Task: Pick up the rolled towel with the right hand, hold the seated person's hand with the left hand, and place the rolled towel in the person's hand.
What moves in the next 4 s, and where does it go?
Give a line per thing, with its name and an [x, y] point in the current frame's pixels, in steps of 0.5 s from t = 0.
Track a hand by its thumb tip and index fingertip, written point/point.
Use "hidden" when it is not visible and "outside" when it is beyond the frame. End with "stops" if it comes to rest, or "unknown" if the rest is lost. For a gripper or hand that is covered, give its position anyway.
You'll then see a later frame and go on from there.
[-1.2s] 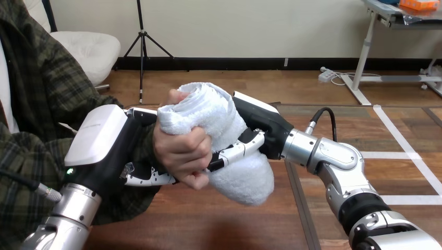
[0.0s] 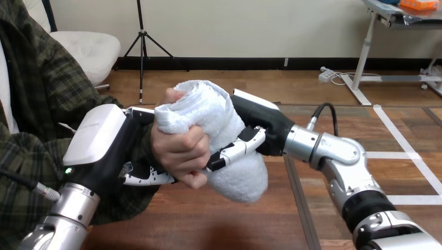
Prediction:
rolled white towel: [216, 139] [215, 133] [213, 136] [214, 148] [215, 157] [211, 157] [198, 146] [186, 136] [178, 129]
left robot hand: [185, 176]/[171, 117] [184, 174]/[168, 115] [187, 179]/[168, 114] [194, 188]/[170, 112] [198, 193]/[169, 108] [200, 197]/[167, 107] [202, 200]/[165, 109] [204, 202]/[162, 111] [205, 204]/[161, 113]
right robot hand: [207, 165]/[185, 106] [209, 155]/[180, 93] [208, 146]/[177, 84] [210, 142]/[180, 83] [219, 146]/[188, 89] [229, 151]/[198, 97] [244, 158]/[212, 105] [258, 165]/[226, 114] [267, 169]/[234, 119]
person's hand: [183, 93]/[200, 129] [177, 88]/[197, 124] [175, 93]/[195, 129] [182, 104]/[200, 137] [190, 108]/[211, 136] [193, 111]/[215, 136] [185, 115]/[208, 138] [178, 119]/[201, 139] [173, 122]/[197, 140]

